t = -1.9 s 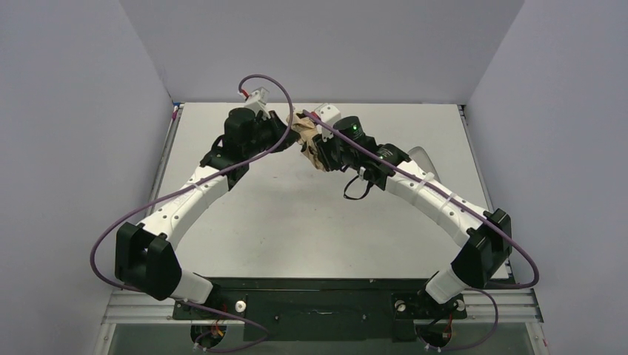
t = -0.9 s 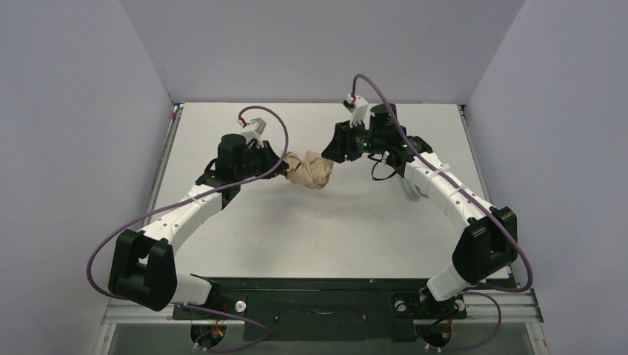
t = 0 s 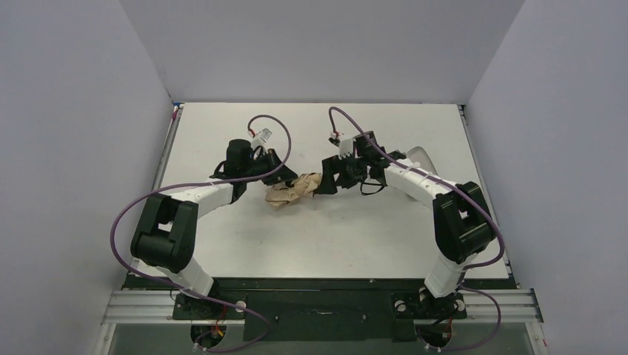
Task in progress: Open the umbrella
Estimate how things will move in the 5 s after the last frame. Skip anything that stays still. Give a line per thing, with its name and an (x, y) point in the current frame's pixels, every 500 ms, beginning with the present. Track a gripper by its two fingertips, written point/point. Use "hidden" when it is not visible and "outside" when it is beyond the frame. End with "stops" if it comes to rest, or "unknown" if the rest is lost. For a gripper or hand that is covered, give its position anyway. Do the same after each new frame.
beige and black folding umbrella: (294, 188) (298, 177) (302, 174) (306, 171) (308, 168) (310, 170) (312, 173) (309, 176) (309, 177) (315, 177) (318, 177)
robot's left gripper: (298, 175)/(298, 175) (303, 161)/(303, 161) (303, 159)/(303, 159) (307, 159)/(307, 159) (307, 154)/(307, 154) (288, 150)/(288, 150) (271, 132)/(285, 141) (309, 157)/(314, 169) (306, 161)/(307, 161) (309, 163)/(310, 165) (313, 165)/(314, 167)
robot's right gripper: (318, 192)/(330, 184) (311, 184)/(322, 178) (312, 182)/(324, 180) (299, 179)/(312, 178) (303, 175)/(303, 175) (309, 182)/(309, 182) (313, 183)/(313, 182) (308, 189)/(309, 187) (324, 181)/(329, 166) (322, 153)/(329, 138) (309, 162)/(318, 146)

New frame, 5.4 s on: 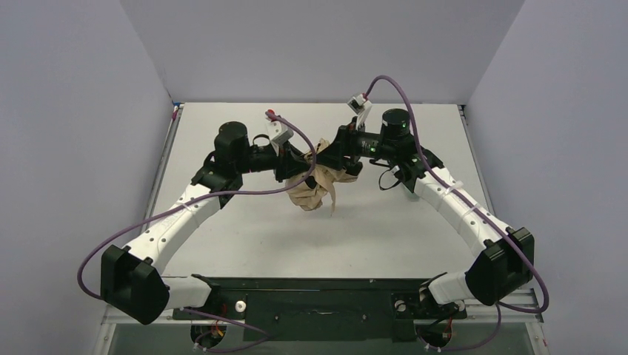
beige and black folding umbrella: (319, 177) (324, 169) (334, 161) (338, 154) (336, 153) (333, 156) (326, 166) (317, 174) (319, 175) (324, 174) (324, 180)
robot's left gripper: (313, 162)/(313, 163) (300, 147)/(307, 160) (246, 132)/(266, 136) (294, 142)/(312, 160) (309, 136)/(330, 155) (318, 147)/(320, 149) (310, 157)/(312, 159) (305, 164)/(307, 166) (306, 168)/(308, 169) (312, 166)/(314, 168) (311, 172)/(313, 174)
robot's right gripper: (316, 160)/(323, 151) (318, 153)/(323, 147) (325, 150)/(334, 141) (331, 128)/(340, 122) (318, 131)/(325, 126) (318, 131)/(325, 126) (328, 118)/(334, 115) (335, 107)/(345, 103) (324, 125)/(337, 121) (320, 112)/(327, 111) (326, 92)/(330, 92)

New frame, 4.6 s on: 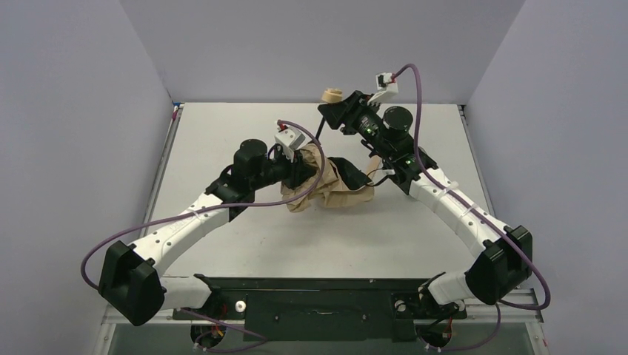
beige and black folding umbrella: (325, 175) (324, 181) (323, 187) (323, 179) (323, 172) (323, 169) (324, 151) (338, 195) (331, 203) (322, 196) (306, 208)
robot's left gripper: (313, 167)/(314, 168) (311, 175)/(313, 176) (310, 186)/(312, 188) (309, 185)/(311, 186) (309, 172)/(311, 173) (306, 167)/(310, 172) (234, 140)/(258, 145) (222, 163)/(245, 160) (288, 183)/(303, 202) (310, 178)/(317, 190) (311, 215)/(312, 225)
robot's right gripper: (319, 109)/(327, 108) (330, 88)/(333, 88) (352, 62)/(355, 62) (350, 62)/(357, 63) (331, 88)/(343, 85) (321, 87)/(321, 87) (300, 76)/(300, 76) (298, 150)/(298, 149) (303, 122)/(303, 121) (304, 117)/(304, 116) (297, 113)/(298, 113)

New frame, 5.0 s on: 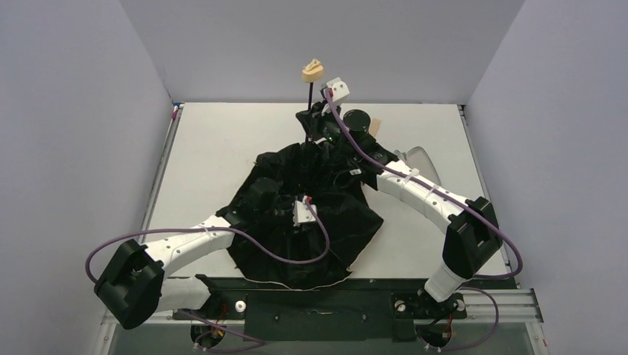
beige and black folding umbrella: (305, 209) (300, 204) (295, 199) (284, 195) (276, 189) (268, 185) (264, 189) (266, 198) (272, 204) (276, 200) (283, 194)
robot's left gripper: (310, 214)/(311, 227) (278, 165)/(294, 185) (287, 155)/(294, 155) (277, 159)/(281, 156) (251, 155)/(255, 152) (246, 127)/(264, 129) (247, 125)/(267, 137) (287, 131)/(301, 147) (296, 134)/(296, 135) (295, 127)/(296, 127) (298, 122)/(299, 122)
robot's right gripper: (297, 113)/(298, 113) (299, 107)/(299, 106) (299, 107)/(299, 106) (298, 108)/(298, 107) (303, 105)/(303, 105) (292, 96)/(292, 96) (286, 108)/(286, 108) (277, 107)/(277, 107) (293, 117)/(302, 109) (309, 134)/(311, 134) (303, 152)/(309, 152)

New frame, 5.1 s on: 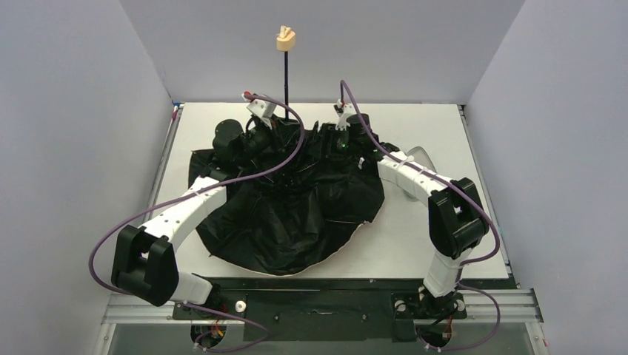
beige and black folding umbrella: (285, 193) (285, 193) (288, 190) (287, 191) (286, 189) (291, 186) (296, 184) (304, 180) (313, 177) stops
robot's left gripper: (298, 121)/(298, 122) (298, 123)/(298, 123) (300, 124)/(301, 125) (302, 129)/(303, 129) (298, 122)/(299, 123) (293, 109)/(294, 110) stops
robot's right gripper: (309, 152)/(317, 151) (325, 162)/(331, 159) (298, 137)/(300, 135) (299, 155)/(304, 152) (309, 129)/(319, 120) (285, 143)/(293, 129) (279, 147)/(281, 143) (292, 146)/(293, 141) (299, 154)/(303, 139) (290, 135)/(294, 125) (290, 136)/(290, 133)

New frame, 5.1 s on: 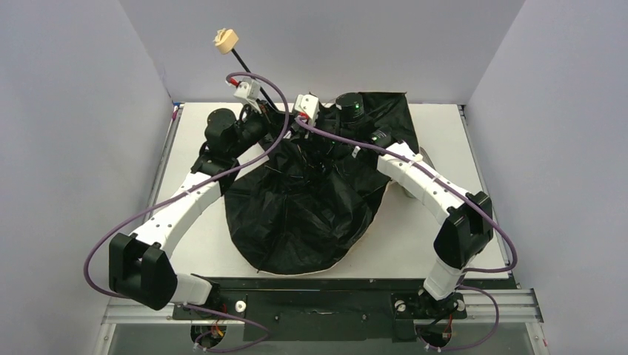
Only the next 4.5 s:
beige and black folding umbrella: (314, 181) (311, 184) (314, 187) (319, 191) (317, 192) (317, 192) (345, 179) (374, 153) (396, 115) (403, 108)
robot's left gripper: (294, 113)/(295, 113) (296, 117)/(297, 117) (297, 118)/(298, 118) (297, 120)/(298, 120) (295, 118)/(295, 118) (289, 117)/(290, 117) (263, 93)/(278, 103) (199, 100)/(225, 101) (205, 103)/(225, 104) (292, 175)/(302, 188)
robot's right gripper: (291, 138)/(292, 136) (292, 143)/(293, 138) (294, 145)/(295, 140) (301, 154)/(302, 151) (295, 153)/(297, 145) (292, 154)/(293, 151) (329, 144)/(330, 142) (337, 127)/(337, 125) (345, 122)/(345, 121) (353, 121)/(352, 119)

